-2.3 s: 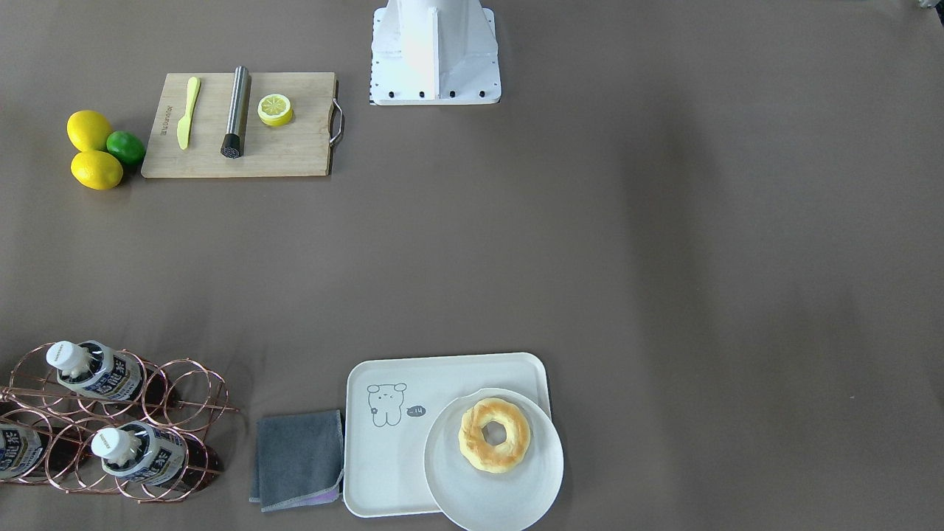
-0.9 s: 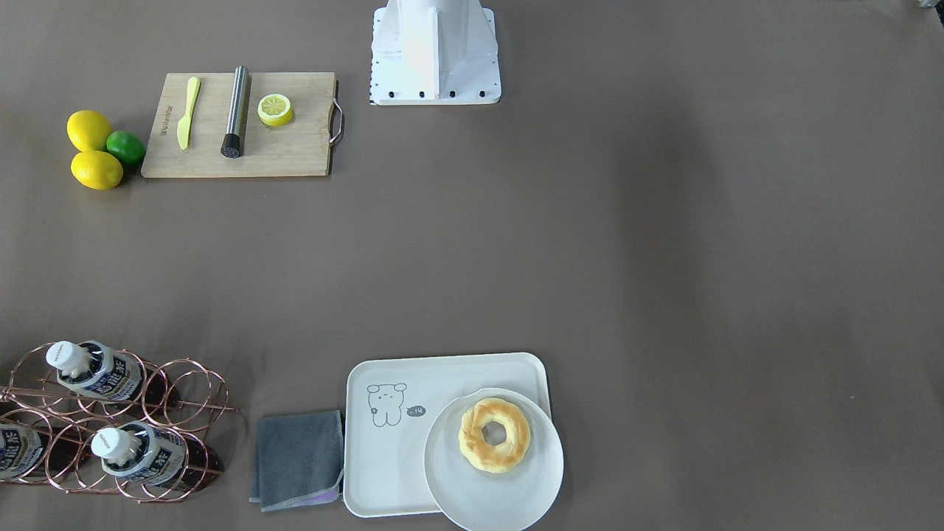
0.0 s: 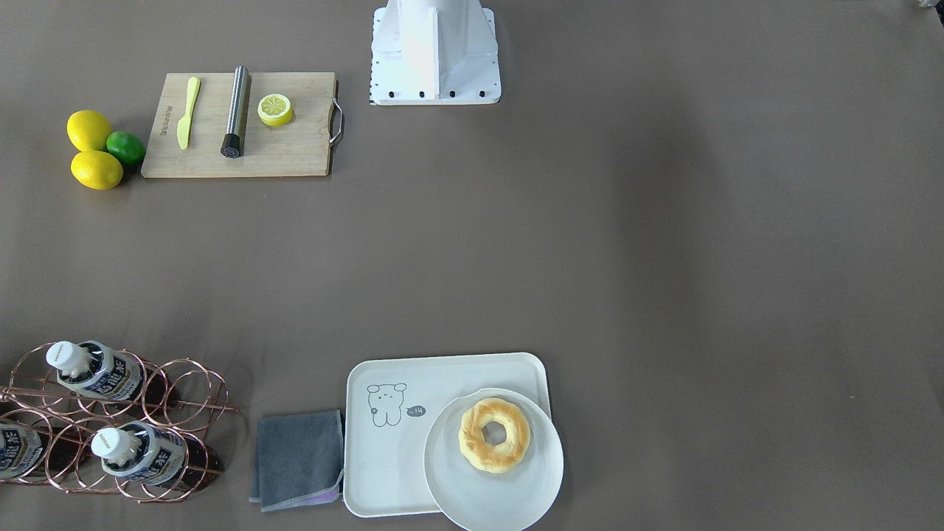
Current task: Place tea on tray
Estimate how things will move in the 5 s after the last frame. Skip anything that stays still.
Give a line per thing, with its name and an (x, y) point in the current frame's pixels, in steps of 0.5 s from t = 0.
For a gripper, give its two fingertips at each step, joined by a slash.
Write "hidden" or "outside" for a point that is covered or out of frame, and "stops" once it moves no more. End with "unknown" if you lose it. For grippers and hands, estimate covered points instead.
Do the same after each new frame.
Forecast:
robot's right gripper: outside outside outside outside (7, 275)/outside (98, 305)/(27, 305) (97, 330)/(38, 328) (95, 347)/(44, 347) (94, 352)/(43, 352) (90, 356)/(45, 356) (80, 358)/(53, 358)

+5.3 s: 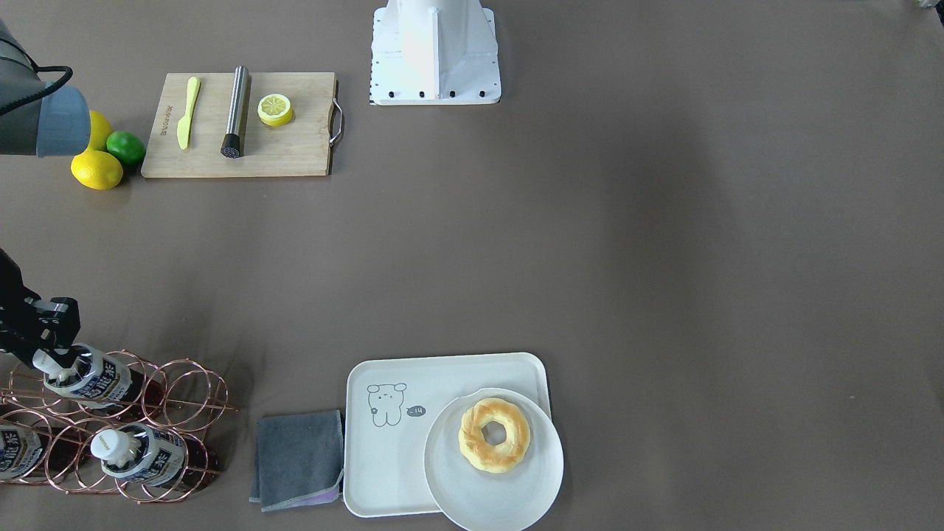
tea bottle with white cap: (103, 382) (99, 349) (96, 317) (143, 287) (298, 263) (426, 244) (440, 248) (451, 251) (456, 250) stops
robot's left gripper: outside outside outside outside outside outside outside outside outside outside/(904, 209) (771, 261)/(706, 235)
robot's right gripper: (60, 361)/(32, 362) (19, 333)/outside (5, 266)/outside (182, 235)/(151, 235) (367, 216)/(341, 214) (431, 219)/(407, 217) (450, 227)/(427, 224) (457, 227)/(435, 224) (465, 226)/(426, 222) (417, 234)/(349, 229) (232, 268)/(154, 270)

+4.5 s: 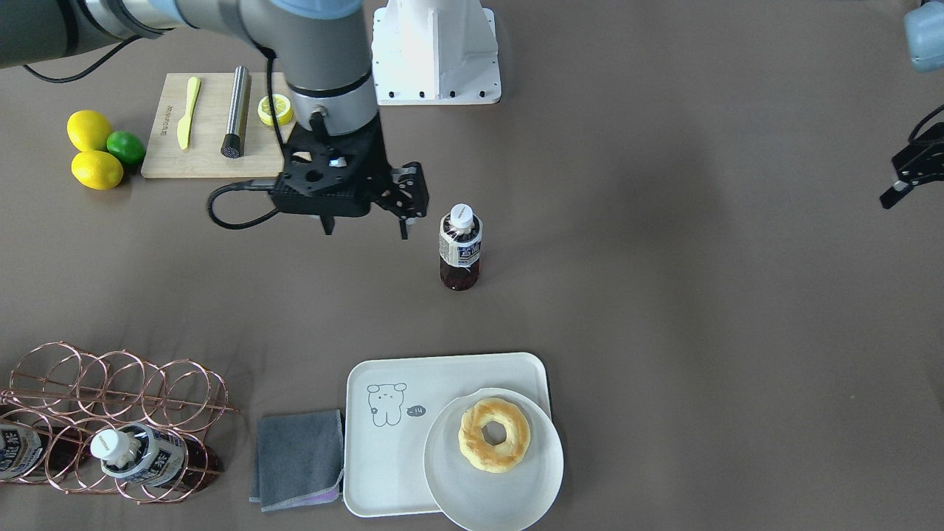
tea bottle with white cap: (460, 249) (460, 249) (460, 249) (460, 249) (460, 249) (460, 249) (460, 249) (460, 249) (460, 249) (460, 249) (444, 264)
robot's left gripper: outside/(890, 211) (746, 260)/(682, 235) (563, 227)/(502, 204) (492, 204)/(430, 187) (493, 219)/(431, 208) (484, 219)/(429, 209) (475, 216)/(429, 207) (478, 218)/(431, 210) (484, 226)/(438, 219) (471, 227)/(449, 224) (459, 221)/(436, 217)
robot's right gripper: (403, 236)/(334, 232) (214, 270)/(136, 272) (35, 276)/outside outside outside outside stops

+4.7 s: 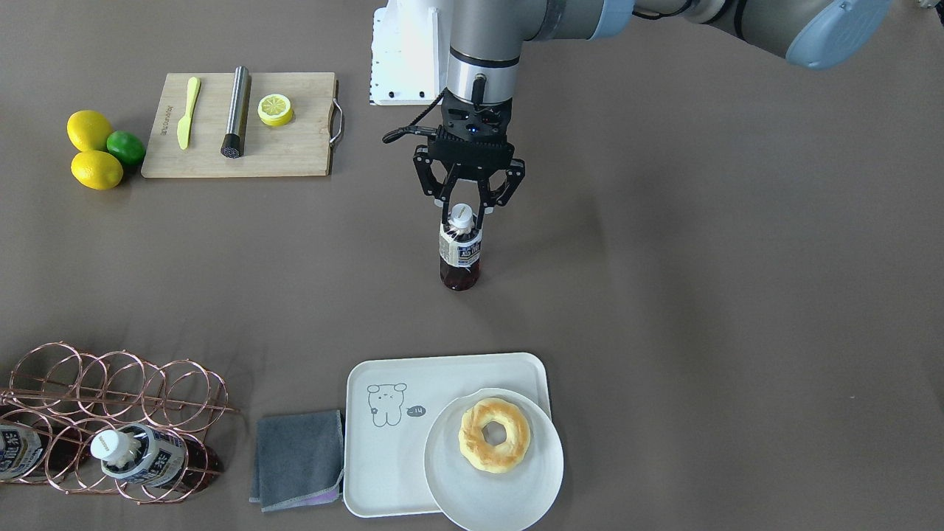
tea bottle with white cap: (460, 249) (435, 272) (409, 294) (390, 324) (384, 368) (377, 411) (380, 426) stops
robot's left gripper: (469, 225)/(448, 222) (452, 227)/(428, 223) (390, 308)/(361, 307) (366, 415)/(336, 415) (372, 426)/(344, 427) (365, 413)/(338, 413) (366, 412)/(337, 411) (381, 412)/(312, 404) (424, 380)/(340, 369) (657, 341)/(577, 326) (927, 299)/(845, 279)

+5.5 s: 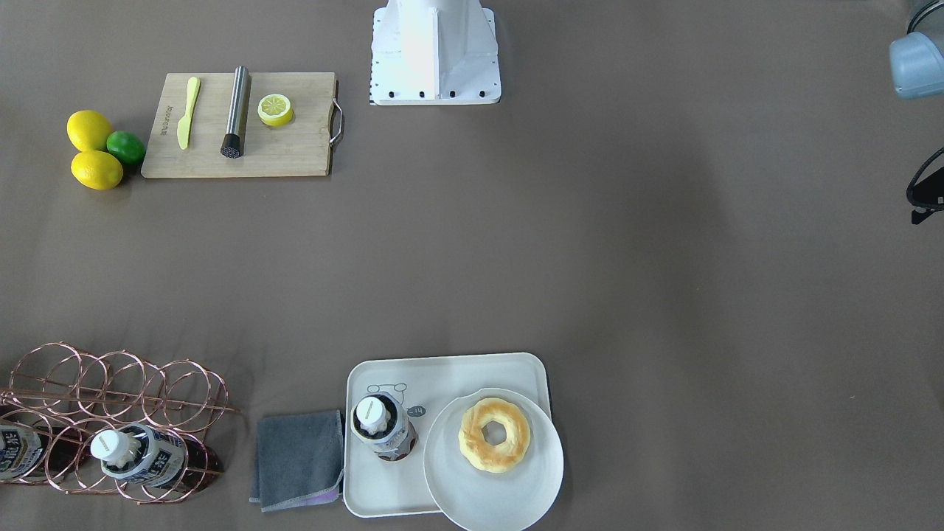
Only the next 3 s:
robot's left gripper: outside/(922, 218) outside/(931, 210) outside outside stops

